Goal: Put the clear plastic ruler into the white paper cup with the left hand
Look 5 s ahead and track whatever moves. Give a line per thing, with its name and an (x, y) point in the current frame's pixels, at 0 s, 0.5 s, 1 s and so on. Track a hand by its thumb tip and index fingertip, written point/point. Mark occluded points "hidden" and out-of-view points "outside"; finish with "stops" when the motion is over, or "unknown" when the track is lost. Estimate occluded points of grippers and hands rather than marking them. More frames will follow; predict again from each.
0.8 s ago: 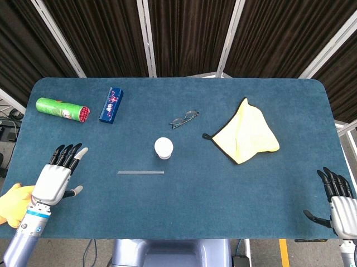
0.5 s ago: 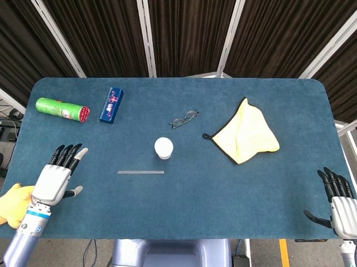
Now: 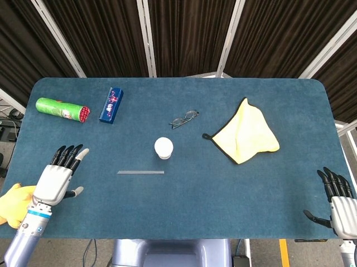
clear plastic ruler: (141, 172) (141, 172) (141, 172) (141, 172) (141, 172) (141, 172) (141, 172) (139, 166) (158, 154) (166, 142) (168, 138)
left robot hand: (83, 188)/(88, 150) (94, 190)/(101, 166) (122, 179)/(125, 166) (136, 174)/(138, 166) (143, 174)/(144, 168) (146, 174)/(147, 169) (145, 174)/(147, 170) (144, 170)/(145, 165) (159, 157)/(160, 152) (166, 144)/(166, 139) (168, 139)/(168, 135)

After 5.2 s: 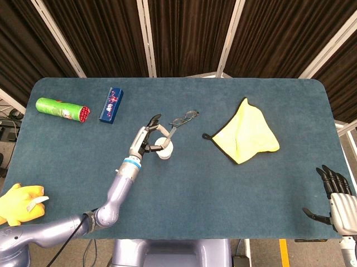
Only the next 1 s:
left robot hand: (169, 140)/(168, 135) (162, 145)/(164, 136) (154, 148)/(157, 136)

